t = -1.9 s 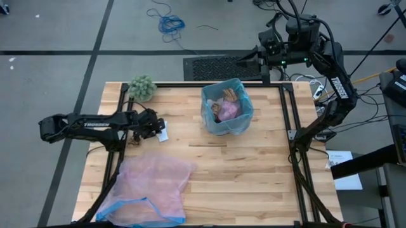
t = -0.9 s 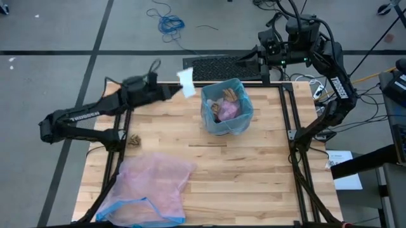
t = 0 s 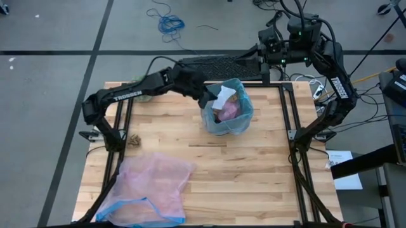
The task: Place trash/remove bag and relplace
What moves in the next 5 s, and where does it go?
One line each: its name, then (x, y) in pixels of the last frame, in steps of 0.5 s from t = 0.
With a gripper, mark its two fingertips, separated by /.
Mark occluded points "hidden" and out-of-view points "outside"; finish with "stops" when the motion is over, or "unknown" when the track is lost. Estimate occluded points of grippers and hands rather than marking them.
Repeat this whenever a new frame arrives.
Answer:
white paper slip: (223, 98) (221, 100) (219, 102) (217, 104) (217, 104) (217, 104) (217, 104) (217, 105) (221, 110) stops
crumpled brown paper: (134, 140) (134, 140) (134, 140) (134, 140) (134, 140) (134, 140) (147, 142) (175, 118) (200, 92) (224, 98) (226, 101)
robot's left gripper: (216, 97)/(217, 98) (206, 97)/(208, 101) (170, 114)/(170, 114) (142, 137)/(142, 138) (136, 145)/(138, 147) (135, 142)/(141, 146) (153, 145)/(154, 145) (181, 112)/(181, 112) (202, 80)/(202, 80) (227, 99)/(227, 99) (228, 101)/(228, 102)

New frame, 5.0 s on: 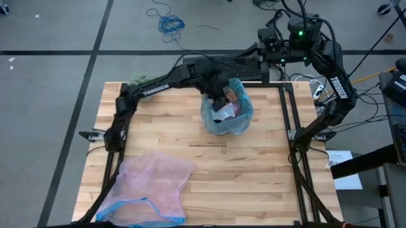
white paper slip: (223, 112) (222, 114) hidden hidden (220, 115) (220, 114) (220, 114) (218, 120) (218, 121) (220, 128) (221, 130)
crumpled brown paper: (226, 101) (225, 110) hidden hidden (220, 110) (221, 113) (223, 120) (226, 127) (227, 128) (233, 133) (235, 135)
blue trash bag: (226, 108) (226, 108) (226, 109) (226, 109) (226, 109) (227, 110) (230, 113) (230, 119) (230, 120) (234, 125) (237, 126)
brown trash bin: (226, 109) (226, 109) (226, 110) (226, 110) (226, 110) (227, 111) (230, 115) (230, 120) (230, 122) (234, 126) (236, 127)
robot's left gripper: (228, 101)/(228, 102) (225, 115)/(225, 115) (223, 116)/(223, 116) (225, 111)/(226, 114) (229, 98)/(230, 103) (209, 70)/(211, 74) (210, 94)/(210, 94) (204, 108)/(204, 108) (200, 102)/(200, 102) (207, 114)/(207, 114) (186, 103)/(186, 103)
robot's right gripper: (234, 59)/(234, 59) (234, 59)/(234, 59) (234, 59)/(234, 59) (234, 59)/(234, 59) (234, 59)/(234, 59) (234, 59)/(234, 59) (236, 67)/(236, 67) (245, 75)/(245, 75) (253, 75)/(253, 75) (257, 79)/(257, 79) (262, 101)/(262, 101)

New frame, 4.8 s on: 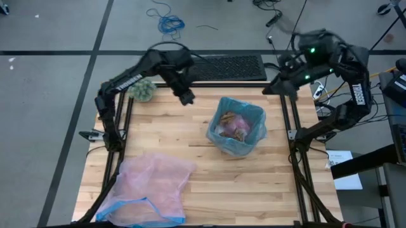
white paper slip: (221, 130) (221, 130) (221, 130) (221, 130) (221, 130) (219, 130) (217, 130) (214, 130) (212, 130) hidden hidden
crumpled brown paper: (235, 135) (235, 135) (235, 135) (235, 135) (234, 135) (233, 134) (229, 134) (226, 134) (225, 134) (228, 132) hidden
blue trash bag: (237, 126) (237, 126) (237, 126) (237, 126) (236, 126) (235, 126) (232, 126) (228, 126) (227, 125) (228, 122) (224, 119)
brown trash bin: (236, 127) (236, 127) (236, 127) (236, 127) (236, 127) (235, 127) (232, 127) (229, 127) (227, 126) (228, 125) (229, 121)
robot's left gripper: (192, 104)/(192, 104) (188, 103)/(188, 103) (188, 104)/(188, 104) (191, 104)/(192, 104) (191, 104)/(192, 104) (191, 104)/(192, 104) (192, 103)/(193, 103) (193, 102)/(193, 102) (193, 102)/(193, 102) (194, 97)/(194, 97) (176, 96)/(176, 96)
robot's right gripper: (262, 93)/(262, 93) (258, 122)/(258, 122) (259, 135)/(259, 135) (261, 135)/(268, 136) (263, 135)/(266, 135) (259, 132)/(259, 132) (261, 133)/(264, 134) (256, 132)/(262, 133) (253, 132)/(253, 132) (254, 114)/(254, 114) (238, 92)/(238, 92)

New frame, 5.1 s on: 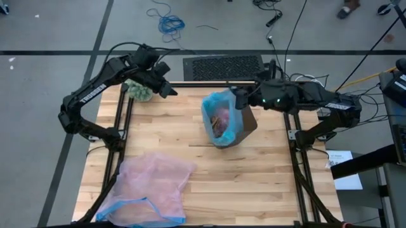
blue trash bag: (223, 118) (221, 115) (221, 112) (221, 109) (221, 108) (220, 108) (218, 102) (215, 87) (207, 75) (194, 76) (181, 86)
robot's left gripper: (177, 94)/(177, 94) (176, 109)/(178, 110) (194, 116)/(196, 116) (197, 121)/(199, 120) (203, 121)/(205, 121) (199, 116)/(199, 116) (186, 92)/(186, 91) (169, 66)/(169, 66) (159, 42)/(159, 42) (154, 37)/(154, 37) (149, 65)/(149, 65)
robot's right gripper: (233, 90)/(233, 90) (227, 84)/(227, 84) (232, 78)/(232, 78) (232, 74)/(232, 74) (232, 72)/(232, 72) (232, 72)/(232, 72) (232, 70)/(232, 70) (249, 54)/(249, 54) (254, 45)/(254, 45) (234, 41)/(234, 41) (204, 65)/(204, 65)

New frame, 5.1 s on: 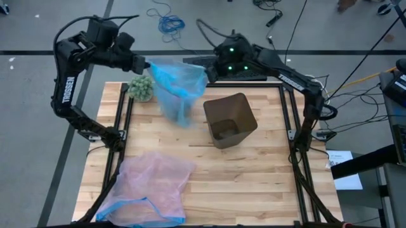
blue trash bag: (178, 89) (182, 89) (181, 86) (177, 84) (180, 84) (176, 82) (180, 84) (176, 85) (184, 81) (191, 79) (158, 96)
robot's left gripper: (149, 65)/(149, 65) (153, 65)/(153, 65) (165, 57)/(165, 57) (168, 54)/(168, 54) (169, 49)/(169, 49) (168, 46)/(168, 46) (162, 38)/(162, 38) (156, 34)/(156, 34) (156, 42)/(156, 42) stops
robot's right gripper: (205, 71)/(205, 71) (208, 60)/(209, 59) (193, 62)/(196, 50) (174, 69)/(177, 59) (172, 65)/(175, 60) (178, 60)/(178, 60) (180, 61)/(180, 61) (181, 64)/(181, 64) (187, 51)/(190, 45) (193, 54)/(198, 45) (197, 63)/(202, 52)

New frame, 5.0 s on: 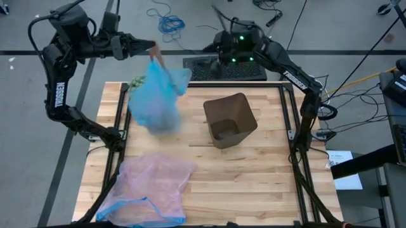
blue trash bag: (158, 96) (160, 96) (169, 94) (177, 92) (185, 91) (180, 83) (183, 84) (184, 85) (191, 91) (192, 94) (192, 96)
robot's left gripper: (154, 43)/(154, 43) (149, 40)/(149, 40) (149, 41)/(149, 41) (157, 49)/(157, 51) (154, 38)/(158, 44) (145, 31)/(153, 39) (142, 57)/(150, 64) (156, 64)/(160, 74) (181, 78)/(184, 87) (184, 68)/(188, 77) (188, 75)/(188, 76)
robot's right gripper: (197, 63)/(202, 52) (196, 86)/(200, 80) (194, 83)/(196, 80) (195, 80)/(195, 80) (197, 77)/(197, 77) (197, 74)/(197, 74) (197, 74)/(197, 74) (195, 69)/(195, 69) (192, 66)/(192, 66) (191, 69)/(191, 69) (189, 69)/(189, 69)

